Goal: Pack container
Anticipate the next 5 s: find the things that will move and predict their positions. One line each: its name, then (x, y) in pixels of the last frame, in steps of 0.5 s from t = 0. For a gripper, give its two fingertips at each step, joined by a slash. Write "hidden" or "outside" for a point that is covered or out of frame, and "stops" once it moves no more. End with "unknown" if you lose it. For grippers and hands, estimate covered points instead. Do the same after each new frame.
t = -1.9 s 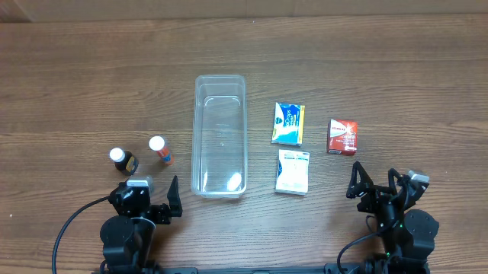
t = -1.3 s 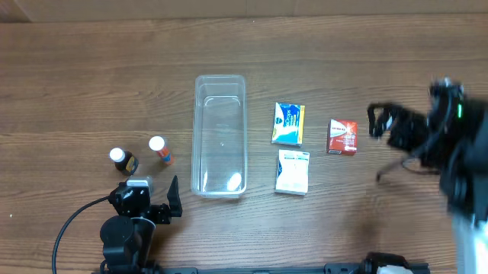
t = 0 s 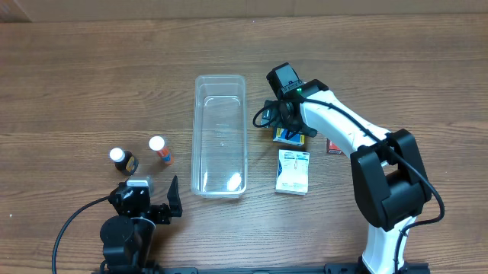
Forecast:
clear plastic container: (220, 136) (220, 136) (220, 136) (220, 136) (224, 136) (230, 136) (228, 137) (218, 141) stops
blue and yellow cough drops box: (290, 125) (289, 125) (289, 125) (262, 113) (220, 104) (217, 119) (216, 119) (211, 121) stops
white box: (293, 172) (293, 172) (293, 172) (293, 172) (293, 172) (293, 172) (293, 172) (292, 166) (291, 150) (237, 152) (215, 161)
robot's right gripper: (273, 125)/(307, 129) (271, 122)/(305, 123) (273, 119)/(307, 122) (280, 129)/(305, 131) (211, 121)/(236, 117) (232, 102)/(272, 94) (269, 162)/(269, 162) (265, 159)/(302, 154) (281, 173)/(308, 173) (217, 139)/(244, 132) (202, 157)/(237, 152)

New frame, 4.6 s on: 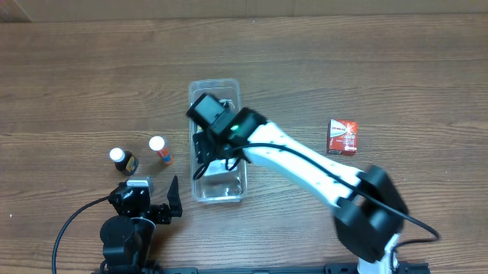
red medicine box: (342, 137) (342, 137) (342, 137) (300, 111) (239, 110) (210, 116) stops
dark bottle with white cap: (124, 161) (124, 161) (124, 161) (124, 161) (124, 161) (124, 161) (124, 161) (124, 161) (124, 161) (122, 144) (117, 116)
robot's left gripper: (134, 179)/(173, 178) (134, 179)/(173, 178) (134, 179)/(173, 178) (134, 179)/(173, 178) (134, 179)/(173, 178) (134, 179)/(173, 178) (130, 171)/(170, 168) (102, 133)/(140, 113) (104, 164)/(133, 154) (118, 164)/(127, 160) (160, 113)/(170, 111)
robot's right gripper: (206, 151)/(233, 145) (212, 139)/(251, 134) (326, 125)/(361, 129) (328, 136)/(353, 140) (202, 114)/(228, 110) (291, 60)/(333, 68) (346, 76)/(386, 94) stops

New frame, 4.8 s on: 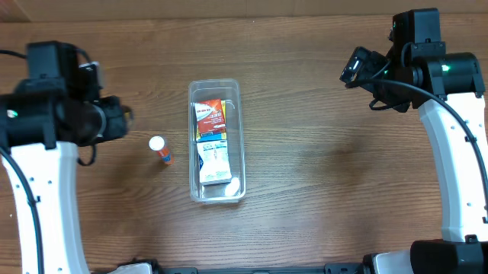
dark bottle with white cap: (117, 116) hidden hidden hidden (237, 112) (237, 112) (237, 112) hidden hidden hidden (237, 112)
orange tube with white cap: (162, 150) hidden hidden hidden (162, 150) (165, 151) hidden hidden hidden (235, 128) (236, 128)
robot's left gripper: (107, 128)/(118, 124) (225, 120)/(233, 118) (223, 118)/(239, 112) (156, 106)/(190, 97) (142, 146)/(168, 142) (153, 153)/(167, 151) (171, 115)/(181, 115) (216, 122)/(228, 124) (226, 123)/(241, 124) (228, 122)/(239, 123) (191, 86)/(236, 92)

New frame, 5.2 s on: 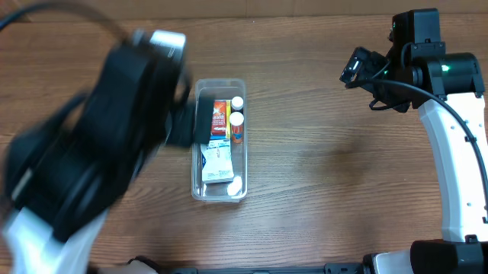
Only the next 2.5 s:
robot's left gripper: (143, 96)/(203, 104) (120, 183)/(174, 190) (141, 173)/(179, 173) (147, 170)/(186, 174) stops
robot's right gripper: (346, 77)/(385, 95) (346, 77)/(385, 95) (346, 77)/(385, 95) (346, 77)/(385, 95) (365, 110)/(411, 115) (355, 162)/(391, 168)

